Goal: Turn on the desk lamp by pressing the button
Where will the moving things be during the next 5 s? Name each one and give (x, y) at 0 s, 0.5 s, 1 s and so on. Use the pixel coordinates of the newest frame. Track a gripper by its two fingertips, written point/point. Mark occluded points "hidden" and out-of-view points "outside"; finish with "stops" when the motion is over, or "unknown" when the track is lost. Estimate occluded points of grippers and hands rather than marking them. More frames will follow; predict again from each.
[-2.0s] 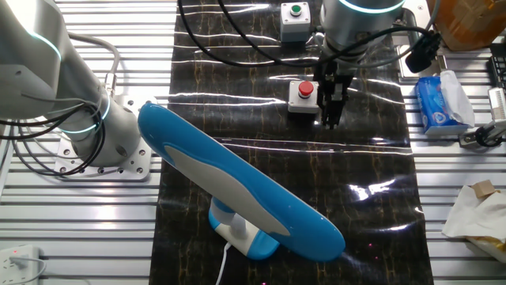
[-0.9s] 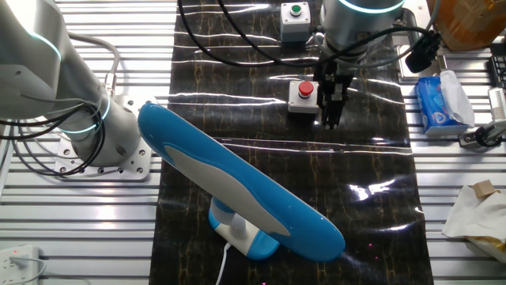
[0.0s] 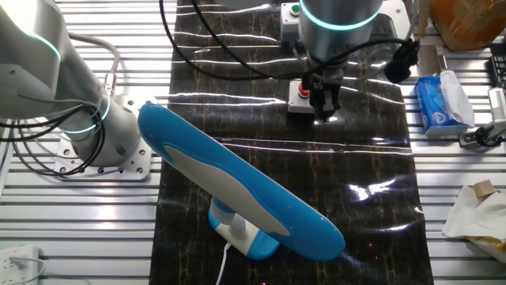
gripper: (315, 92)/(320, 117) (317, 104)/(319, 108) (317, 115)/(317, 115) (314, 136)/(314, 136) (305, 150)/(305, 150) (296, 158)/(296, 158) (288, 166)/(288, 166) (286, 170)/(286, 170) (287, 175)/(287, 175) stops

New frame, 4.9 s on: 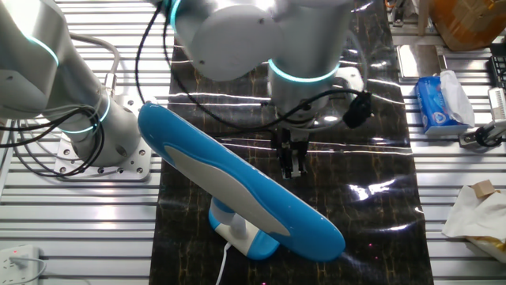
gripper: (287, 176)/(287, 176) (288, 176)/(288, 176) (287, 176)/(287, 176) (287, 178)/(287, 178) (289, 183)/(289, 183) (289, 186)/(289, 186) (286, 186)/(285, 191) (285, 182)/(282, 195) stops

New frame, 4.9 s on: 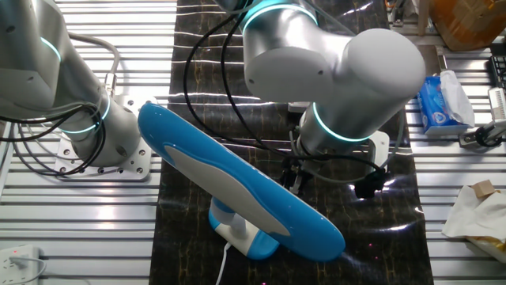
blue and white desk lamp: (240, 188) (240, 188) (240, 188) (240, 188) (240, 188) (238, 191) (232, 198) (227, 204) (230, 191) (232, 186) (232, 186)
gripper: (286, 178)/(283, 193) (286, 178)/(284, 194) (283, 178)/(287, 193) (281, 181)/(289, 190) (277, 182)/(294, 187) (277, 186)/(294, 183) (281, 190)/(294, 179) (292, 186)/(300, 175) (316, 173)/(316, 173) (323, 156)/(323, 156) (334, 160)/(334, 160)

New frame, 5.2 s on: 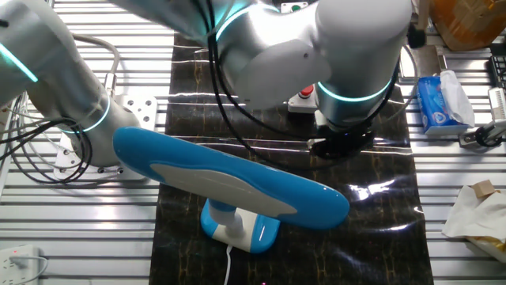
gripper: (336, 159)/(336, 159) (336, 159)/(336, 159) (325, 166)/(325, 166) (315, 171)/(315, 171) (304, 173)/(311, 173) (284, 175)/(309, 174) (274, 170)/(316, 176) (272, 165)/(313, 180) (271, 166)/(312, 183) (268, 171)/(309, 186) (262, 179)/(303, 194)

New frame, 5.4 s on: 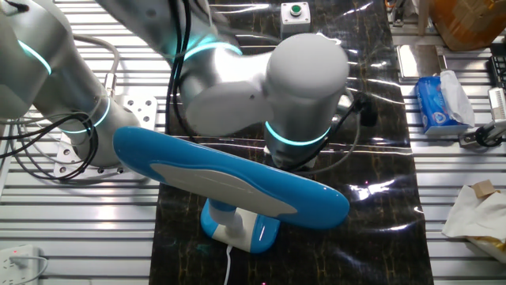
gripper: (263, 184)/(303, 199) (259, 187)/(300, 201) (257, 188)/(298, 201) (254, 190)/(295, 204) (256, 189)/(295, 205) (255, 188)/(296, 202) (254, 190)/(296, 201) (256, 187)/(298, 200) (257, 188)/(299, 200) (258, 185)/(300, 197) (260, 184)/(301, 197)

